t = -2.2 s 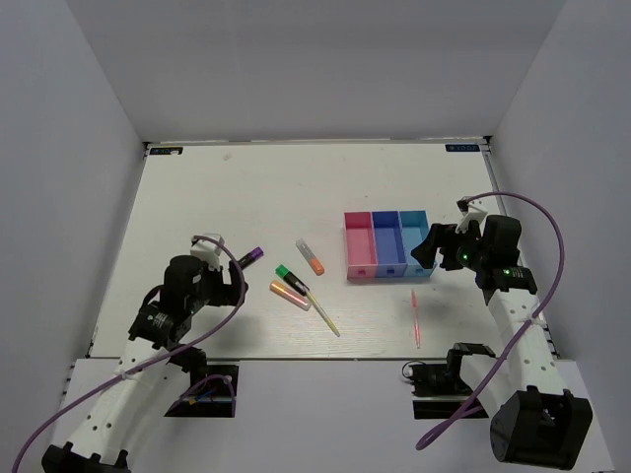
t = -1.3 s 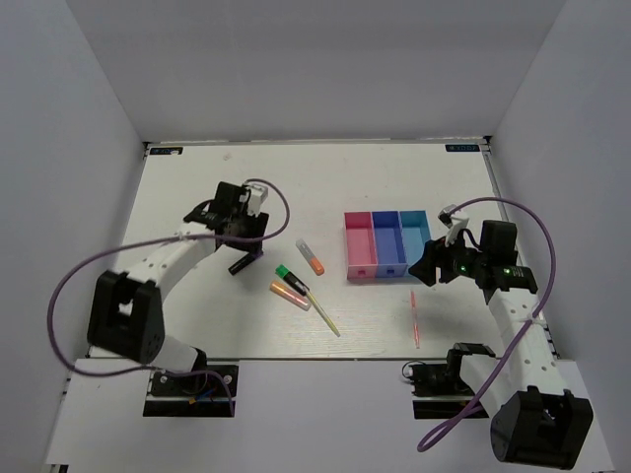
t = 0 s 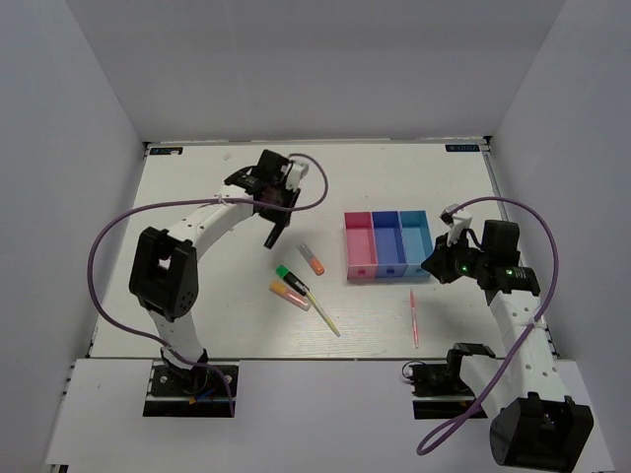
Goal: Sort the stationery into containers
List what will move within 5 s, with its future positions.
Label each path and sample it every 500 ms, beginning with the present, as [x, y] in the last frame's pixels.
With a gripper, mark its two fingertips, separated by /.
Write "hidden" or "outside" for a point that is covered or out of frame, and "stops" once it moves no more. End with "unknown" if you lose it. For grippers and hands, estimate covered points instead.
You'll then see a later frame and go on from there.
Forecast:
purple-capped black highlighter: [277, 230] [341, 226] [358, 237] [358, 248] stops
green-capped black highlighter: [292, 280] [292, 280] [292, 280] [292, 280] [292, 280] [292, 280] [292, 280] [292, 280] [306, 255] [330, 226] [355, 234]
thin yellow pen: [323, 313] [323, 313] [323, 313] [323, 313] [323, 313] [323, 313] [323, 313] [323, 312] [328, 310] [335, 307] [341, 304]
robot's left gripper: [281, 221]/[288, 224] [348, 214]/[355, 213] [356, 224]/[369, 221] [335, 224]/[339, 223] [293, 249]/[304, 246] [270, 279]/[284, 274] [278, 275]/[293, 269] [282, 276]/[293, 271] [285, 266]/[293, 263] [337, 201]/[346, 199] [353, 219]/[362, 219]
robot's right gripper: [422, 264]/[422, 264] [425, 262]/[426, 262] [423, 263]/[429, 261] stops

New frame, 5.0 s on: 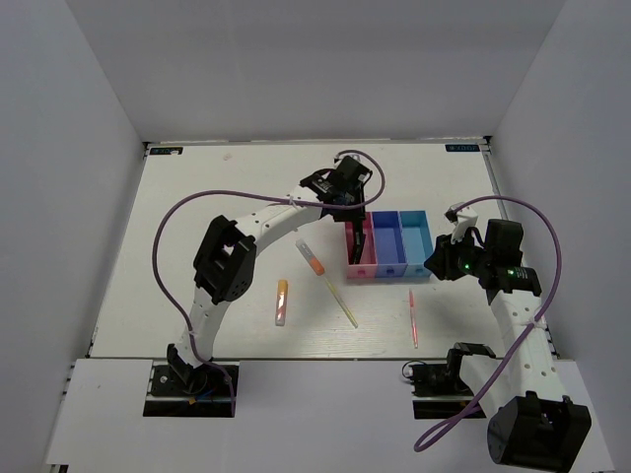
orange-capped grey tube: [310, 257] [310, 257] [310, 257] [310, 257] [313, 254] [356, 231] [386, 233] [382, 246] stops
amber-capped pink tube: [281, 302] [281, 302] [281, 302] [281, 302] [281, 302] [281, 302] [281, 302] [281, 302] [281, 302] [281, 302] [300, 279]
robot's left gripper: [352, 219]/[362, 219] [344, 225]/[344, 225] [297, 242]/[310, 239] [299, 253]/[312, 250] [303, 255]/[308, 254] [359, 215]/[365, 214] [386, 225]/[392, 224] [385, 227]/[385, 227] [278, 277]/[295, 279] [269, 300]/[287, 302] [281, 299]/[287, 300]

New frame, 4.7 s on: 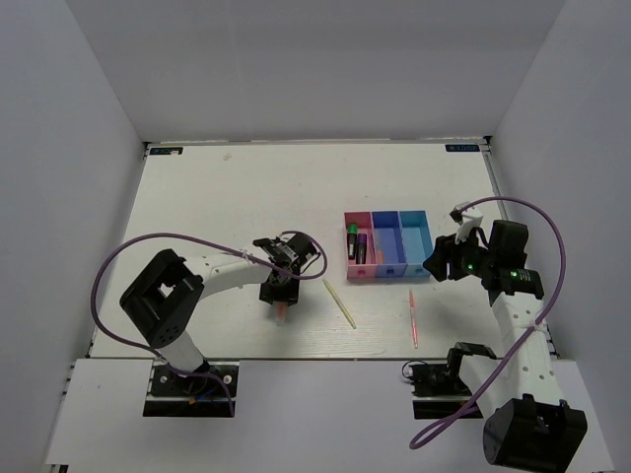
amber-capped pink tube: [281, 302] [315, 264] [385, 223] [388, 242] stops
thin pink pen: [413, 318] [413, 318] [413, 318] [413, 318] [413, 318] [413, 318] [413, 318] [414, 319] [415, 319] [405, 301] [415, 246]
robot's left gripper: [274, 302]/[287, 303] [307, 271]/[314, 272] [383, 225]/[389, 224] [382, 233]/[395, 231] [361, 257]/[362, 257] [319, 312]/[338, 312] [328, 307]/[347, 305] [325, 309]/[344, 306] [321, 310]/[340, 307] [322, 309]/[341, 306] [339, 301]/[358, 298]
robot's right gripper: [424, 263]/[441, 256] [422, 266]/[442, 258] [422, 277]/[441, 269] [419, 285]/[433, 278] [418, 295]/[418, 295] [418, 315]/[427, 306] [411, 315]/[421, 308] [409, 315]/[417, 309] [412, 308]/[412, 308] [400, 300]/[400, 300] [410, 237]/[410, 237]

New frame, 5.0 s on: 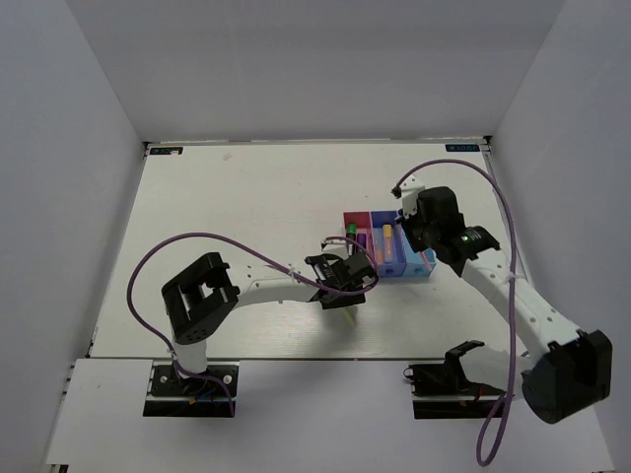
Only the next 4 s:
thin yellow pen: [339, 305] [339, 305] [341, 305] [336, 306] [332, 314] [384, 259] [413, 231] [413, 234] [410, 239]
thin pink pen: [416, 241] [412, 228] [409, 244] stops
robot's left gripper: [338, 302]/[357, 299] [337, 303]/[356, 299] [336, 304]/[350, 301] [332, 308]/[339, 306] [331, 315]/[332, 314] [387, 256]/[388, 255] [414, 230]/[415, 230] [413, 227]/[419, 226] [410, 228]/[410, 228]
robot's right gripper: [410, 233]/[410, 233] [408, 218]/[414, 216] [405, 218]/[421, 215] [412, 215]/[429, 214] [411, 224]/[442, 221] [454, 244]/[456, 244] [464, 246]/[466, 246] [464, 245]/[468, 246] [452, 245]/[476, 247]

